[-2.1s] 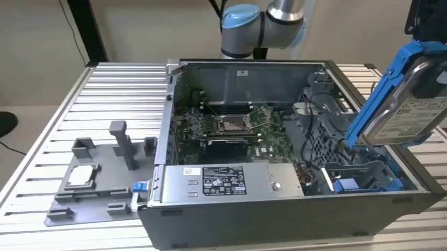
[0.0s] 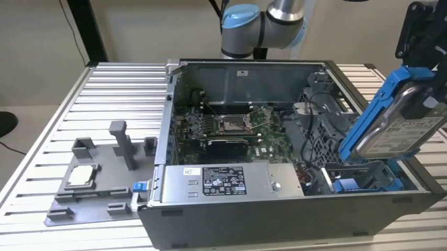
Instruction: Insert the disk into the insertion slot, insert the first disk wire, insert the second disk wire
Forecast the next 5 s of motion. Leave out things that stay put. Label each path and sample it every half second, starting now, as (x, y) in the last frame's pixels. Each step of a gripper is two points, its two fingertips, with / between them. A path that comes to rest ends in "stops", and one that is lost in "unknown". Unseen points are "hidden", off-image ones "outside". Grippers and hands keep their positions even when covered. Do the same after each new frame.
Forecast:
hard disk in blue caddy: (403, 115) (400, 119) (397, 122) (394, 126) (389, 132) (386, 136) (382, 139) stops
gripper: (404, 106)/(404, 106) (403, 107)/(403, 107) (400, 112)/(400, 112) (396, 117)/(396, 117) (392, 122)/(392, 122) (388, 127)/(388, 127) (384, 129)/(384, 129) (381, 128)/(381, 128) (383, 129)/(383, 129) stops

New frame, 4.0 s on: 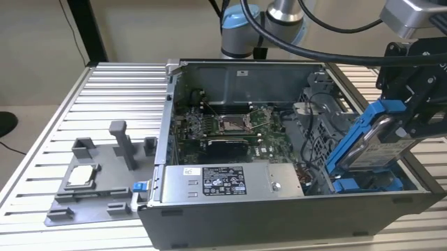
hard disk in blue caddy: (381, 139) (382, 140) (382, 141) (380, 144) (378, 147) (376, 150) (368, 161) (356, 176) (346, 189) stops
gripper: (383, 129)/(383, 129) (384, 130)/(384, 130) (385, 132)/(385, 132) (383, 135)/(383, 135) (380, 139)/(380, 139) (378, 142)/(378, 142) (377, 142)/(377, 142) (368, 114)/(399, 164) stops

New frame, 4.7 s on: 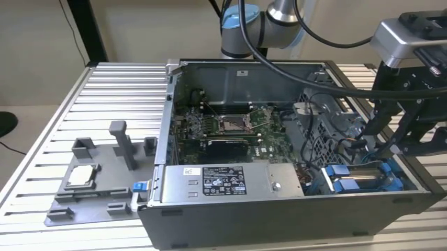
gripper: (369, 114)/(399, 164) (369, 115)/(400, 164) (369, 115)/(400, 164) (369, 115)/(399, 164) (369, 115)/(399, 164) (369, 115)/(399, 164) (368, 115)/(399, 164) (366, 114)/(394, 162) (360, 110)/(387, 156) (358, 105)/(383, 148) (359, 105)/(384, 147)

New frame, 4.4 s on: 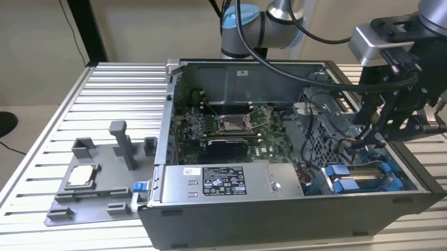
gripper: (358, 106)/(383, 150) (358, 104)/(384, 147) (359, 108)/(385, 150) (357, 112)/(382, 154) (356, 115)/(381, 156) (356, 115)/(381, 157) (353, 116)/(378, 157) (352, 117)/(376, 158) (352, 117)/(376, 158) (356, 129)/(368, 149) (360, 141)/(360, 141)

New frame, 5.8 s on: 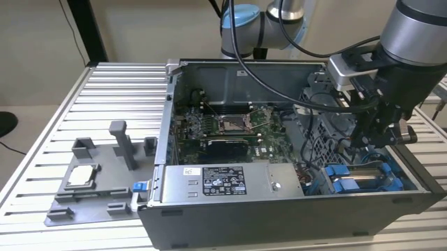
disk wire with black connector: (355, 143) (356, 143) (358, 144) (360, 145) (363, 150) (366, 154) (367, 156) (366, 158) stops
gripper: (360, 141)/(360, 141) (360, 141)/(360, 141) (364, 141)/(364, 141) (367, 144)/(367, 144) (371, 150)/(371, 150) (375, 154)/(375, 154) (377, 156)/(377, 156) (375, 158)/(375, 158) stops

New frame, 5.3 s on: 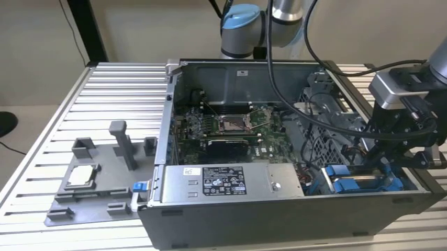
gripper: (375, 160)/(375, 160) (375, 161)/(375, 161) (374, 161)/(374, 161) (374, 162)/(374, 162) (374, 162)/(374, 162) (374, 163)/(374, 163) (373, 164)/(373, 164) (373, 164)/(373, 164) (373, 164)/(373, 164) (365, 141)/(390, 183) (367, 138)/(392, 181)

